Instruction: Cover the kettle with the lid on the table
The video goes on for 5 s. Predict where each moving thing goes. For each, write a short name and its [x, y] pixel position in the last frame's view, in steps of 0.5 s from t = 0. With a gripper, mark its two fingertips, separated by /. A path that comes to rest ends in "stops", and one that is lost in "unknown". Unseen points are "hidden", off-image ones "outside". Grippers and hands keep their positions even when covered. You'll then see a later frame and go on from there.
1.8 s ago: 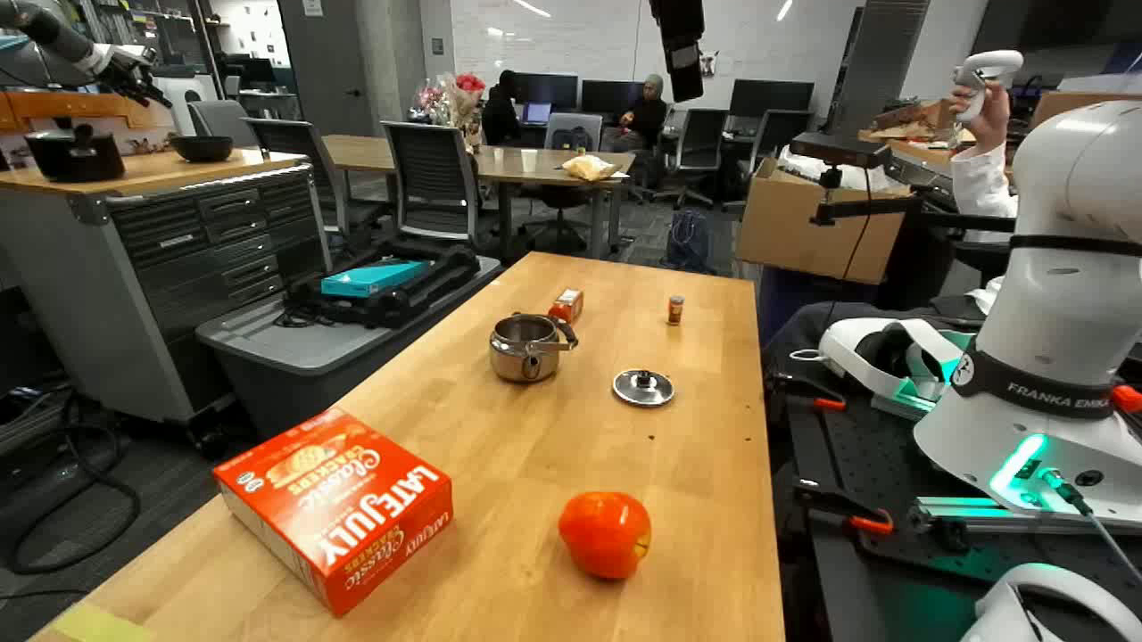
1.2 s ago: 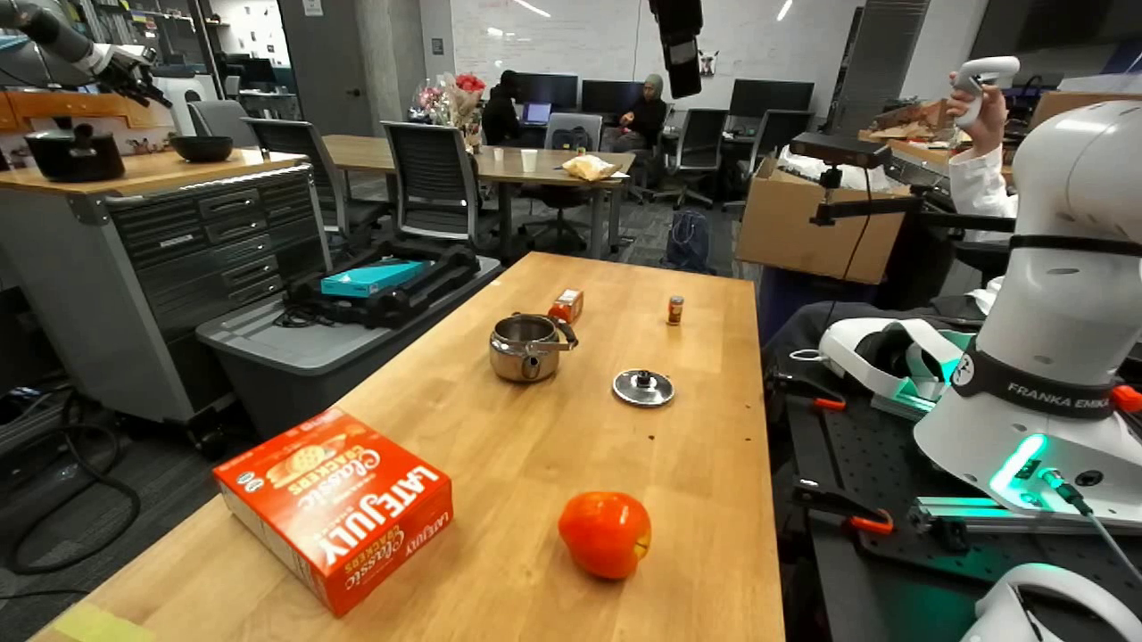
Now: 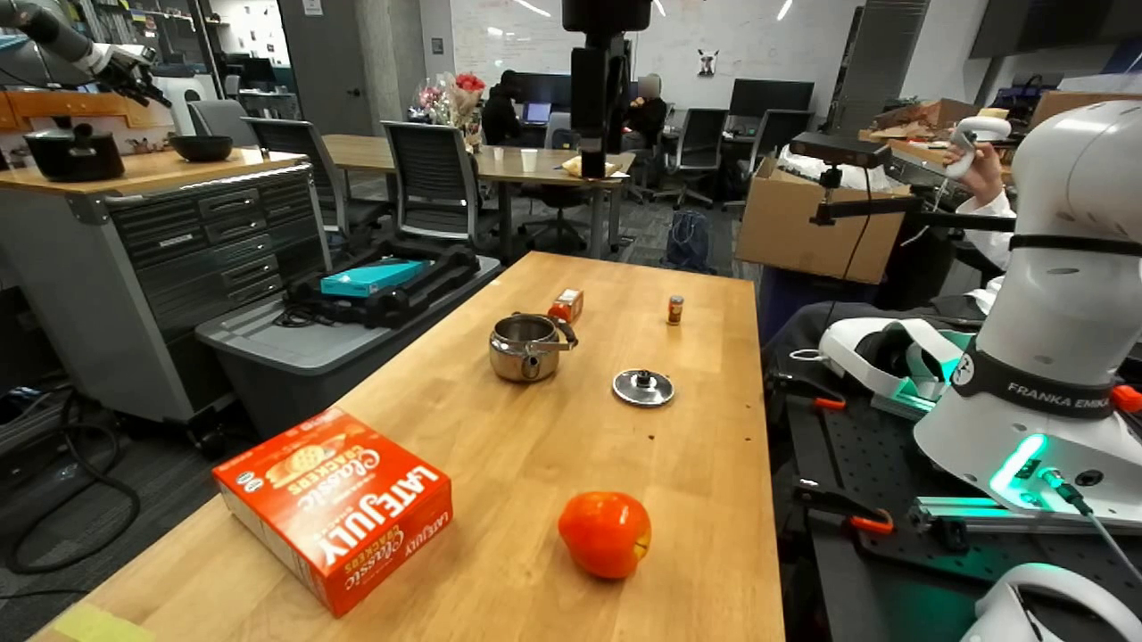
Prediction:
gripper: [610, 152]/[594, 175] [623, 176]/[606, 199] [621, 210]/[603, 234] [612, 245]/[593, 272] [610, 271]/[591, 299] [620, 293]/[601, 323] [638, 307]/[620, 336] [649, 316]/[633, 347] [653, 324]/[637, 356] [653, 331]/[637, 364] [660, 342]/[644, 375]

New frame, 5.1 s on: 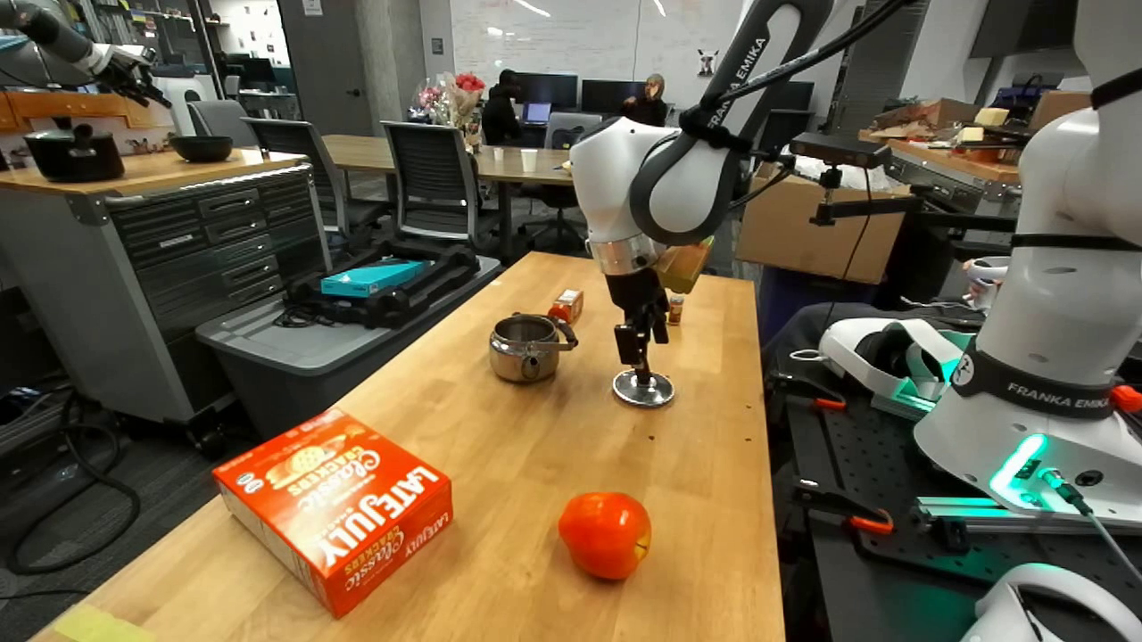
round steel lid: [642, 387] [642, 387] [642, 387] [644, 384] [644, 382] [642, 382] [637, 376] [628, 349] [605, 314] [566, 292] [530, 273]
gripper: [661, 343]/[645, 376] [659, 348]/[644, 382] [651, 349]/[637, 384] [645, 358]/[636, 381] [641, 364]/[637, 375] [639, 364]/[635, 374] [635, 358]/[630, 368] [628, 332]/[622, 342] [604, 294]/[597, 304] [566, 263]/[557, 271] [532, 254]/[521, 261]

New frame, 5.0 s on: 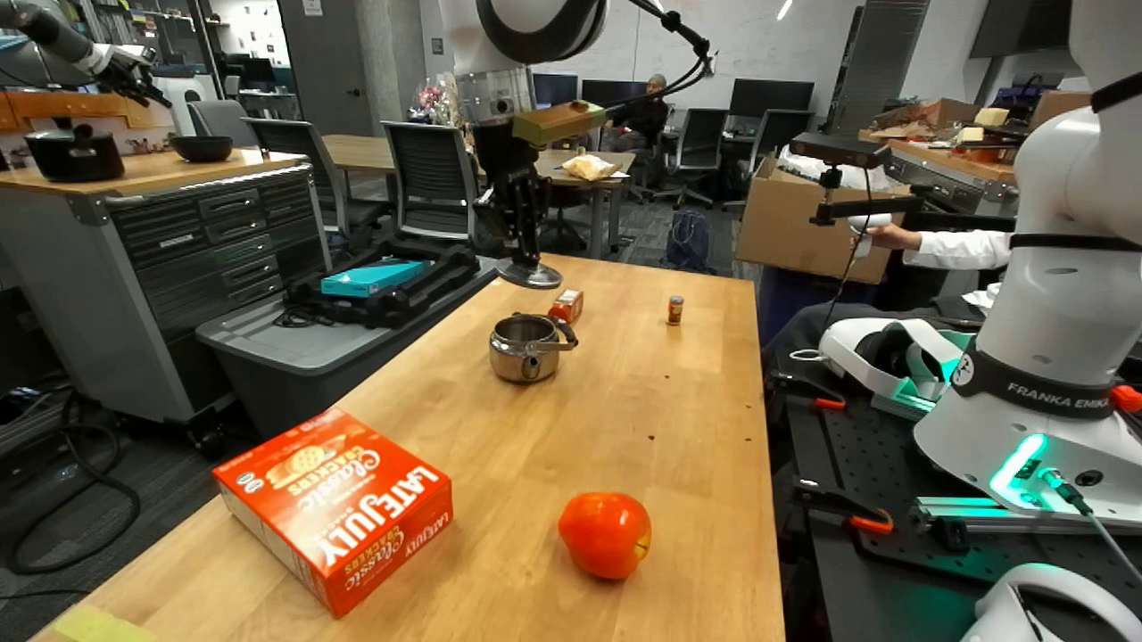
round steel lid: [530, 273] [524, 271] [520, 280] [519, 292] [522, 307] [524, 317] [525, 322] stops
gripper: [532, 254]/[521, 261] [525, 252]/[514, 258] [525, 263]/[514, 270] [524, 275]/[513, 281] [526, 289]/[515, 296] [527, 300]/[517, 308] [527, 303]/[516, 311] [527, 306]/[516, 314] [527, 311]/[517, 319] [531, 310]/[521, 318] [537, 310]/[527, 318]

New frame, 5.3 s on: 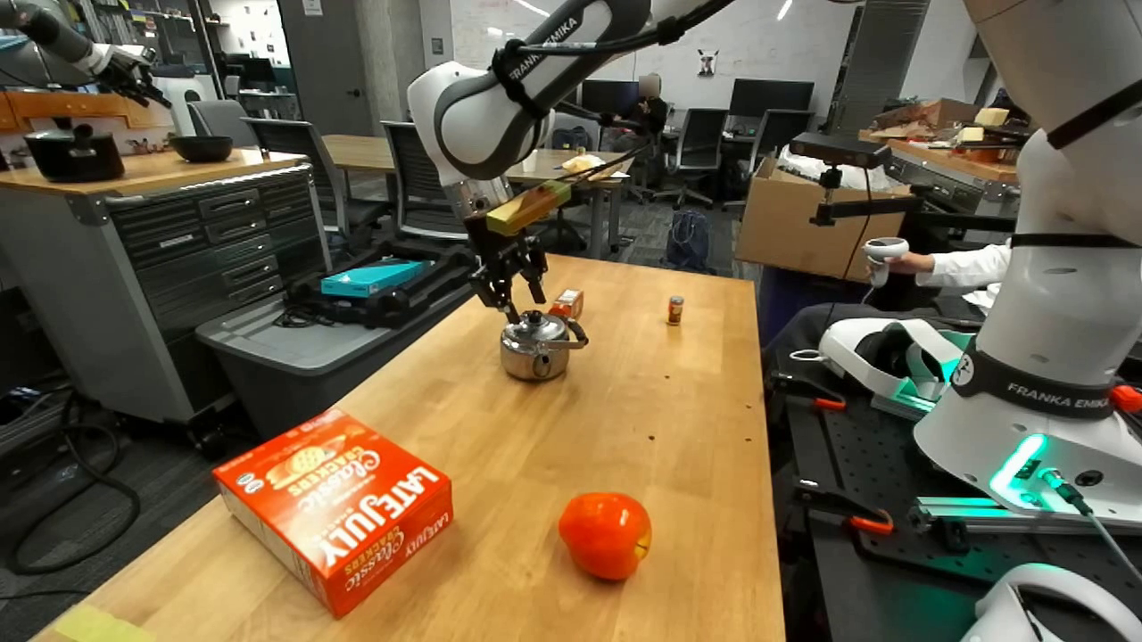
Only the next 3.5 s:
gripper: [540, 302]/[518, 321] [529, 277]/[493, 304] [529, 251]/[494, 279] [539, 249]/[514, 278] [564, 248]/[537, 257] [608, 238]/[586, 246] [639, 215]/[623, 229] [645, 217]/[630, 232]

